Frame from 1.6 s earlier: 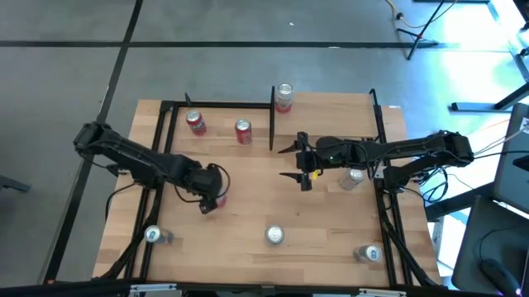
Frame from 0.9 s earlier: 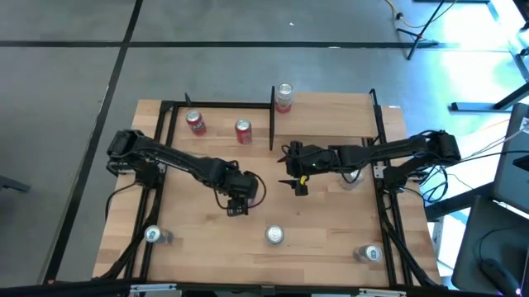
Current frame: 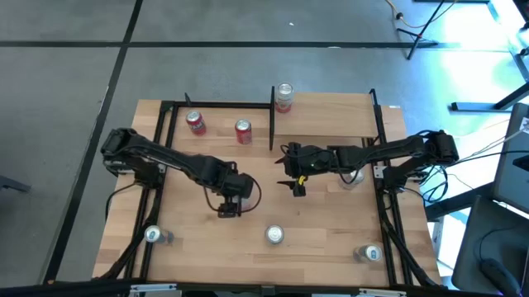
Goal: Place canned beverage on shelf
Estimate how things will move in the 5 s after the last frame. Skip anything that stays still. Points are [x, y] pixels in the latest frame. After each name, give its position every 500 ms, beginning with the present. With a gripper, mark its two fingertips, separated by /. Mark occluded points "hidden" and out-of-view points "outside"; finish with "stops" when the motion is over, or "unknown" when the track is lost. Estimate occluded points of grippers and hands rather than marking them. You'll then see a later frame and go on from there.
robot's left gripper: [236, 185]/[236, 204] [225, 195]/[228, 214] [235, 213]/[237, 231] [232, 200]/[239, 216] [228, 191]/[237, 205] [227, 190]/[237, 205] [227, 188]/[236, 202] [226, 193]/[235, 208] [230, 202]/[237, 218] [231, 193]/[240, 208] [228, 192]/[237, 206]
robot's right gripper: [276, 182]/[275, 164] [270, 185]/[269, 168] [264, 186]/[264, 169] [258, 190]/[257, 174] [249, 190]/[250, 174] [250, 200]/[250, 183] [250, 209]/[249, 192] [252, 211]/[251, 194] [253, 201]/[252, 184] [253, 206]/[251, 189] [254, 215]/[251, 197]

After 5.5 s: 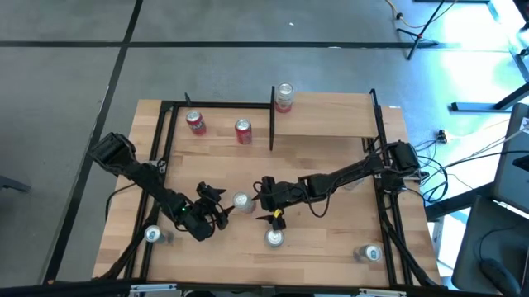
silver and red soda can: [244, 203] [245, 200] [246, 199] [246, 199] [246, 199] [247, 198] [255, 193] [281, 162] [299, 121] [287, 115] [286, 115]
robot's right gripper: [256, 219]/[252, 202] [259, 208]/[257, 190] [254, 207]/[250, 185] [246, 206]/[242, 184] [244, 209]/[240, 188] [242, 209]/[239, 190] [248, 203]/[246, 189] [276, 169]/[277, 152] [291, 124]/[297, 109] [281, 115]/[286, 103] [278, 114]/[284, 102]

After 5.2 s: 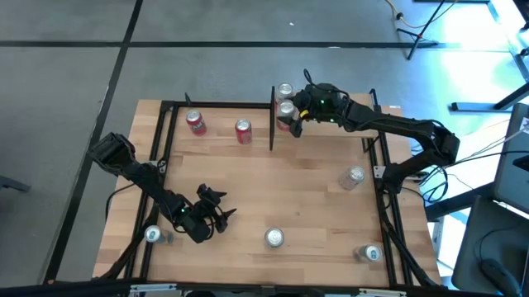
silver can with red lettering: [274, 238] [274, 238] [274, 238] [274, 238] [274, 238] [273, 238] [273, 238] [272, 239] [271, 239] [271, 234] [278, 219]
robot's left gripper: [228, 194]/[236, 209] [228, 194]/[236, 209] [240, 202]/[245, 220] [254, 219]/[256, 240] [258, 226]/[259, 246] [258, 226]/[258, 246] [258, 226]/[259, 246] [257, 227]/[258, 247] [257, 227]/[258, 247] [257, 226]/[258, 247] [253, 236]/[252, 256]
robot's right gripper: [277, 117]/[284, 100] [294, 114]/[300, 98] [299, 184]/[298, 166] [295, 239]/[290, 218] [277, 249]/[273, 228] [271, 247]/[269, 228] [270, 246]/[268, 227] [269, 244]/[268, 231] [271, 252]/[268, 229] [267, 243]/[266, 223] [273, 233]/[272, 216]

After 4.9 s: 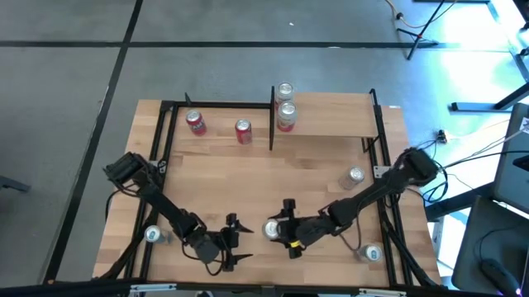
silver can with red lettering: [272, 229] [302, 179] [311, 138] [314, 106] [308, 96] [304, 95] stops
robot's left gripper: [254, 233]/[253, 254] [252, 231]/[251, 252] [245, 222]/[245, 242] [247, 219]/[247, 239] [249, 218]/[250, 237] [249, 220]/[249, 240] [249, 220]/[249, 239] [251, 215]/[251, 235] [253, 208]/[255, 228] [256, 202]/[258, 221] [256, 203]/[258, 222]
robot's right gripper: [270, 236]/[269, 220] [295, 187]/[297, 170] [311, 138]/[314, 123] [312, 110]/[315, 97] [304, 100]/[307, 88] [300, 102]/[303, 89] [306, 100]/[312, 84] [319, 105]/[326, 88] [332, 156]/[341, 141] [345, 168]/[356, 154] [349, 178]/[360, 165]

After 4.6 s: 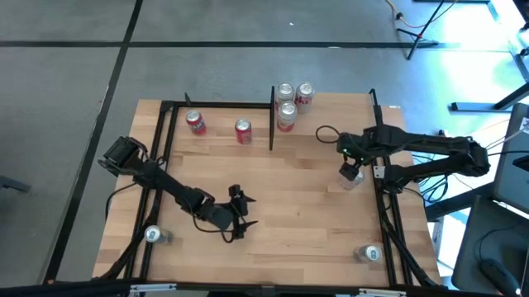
silver soda can: [351, 178] [358, 181] [361, 181] hidden hidden hidden hidden hidden [312, 208] hidden hidden
robot's right gripper: [346, 169]/[358, 155] [348, 178]/[360, 165] [353, 184]/[366, 172] [355, 186]/[363, 175] [328, 196]/[329, 183] [316, 210]/[312, 197] [317, 216]/[310, 196] [318, 201]/[321, 177] [311, 199]/[322, 178] [308, 209]/[317, 188] [307, 214]/[316, 194]

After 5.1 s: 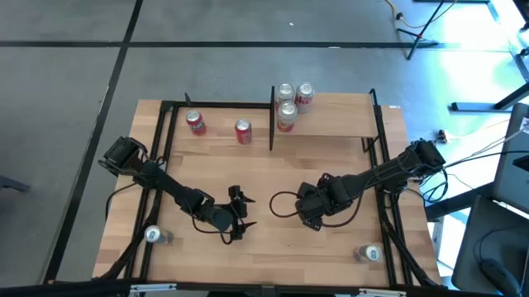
robot's left gripper: [255, 203]/[257, 222] [256, 203]/[257, 222] [256, 202]/[257, 221] [256, 203]/[258, 222] [262, 201]/[264, 221] [275, 179]/[280, 197] [292, 180]/[296, 198] [293, 189]/[297, 208] [292, 191]/[295, 210] [274, 197]/[276, 216] [270, 206]/[271, 224]
robot's right gripper: [308, 213]/[317, 194] [311, 215]/[313, 200] [302, 222]/[295, 207] [307, 222]/[299, 204] [319, 222]/[314, 201] [316, 225]/[319, 204] [311, 247]/[309, 227] [311, 240]/[311, 220] [317, 237]/[317, 217] [315, 228]/[318, 207] [303, 221]/[306, 201]

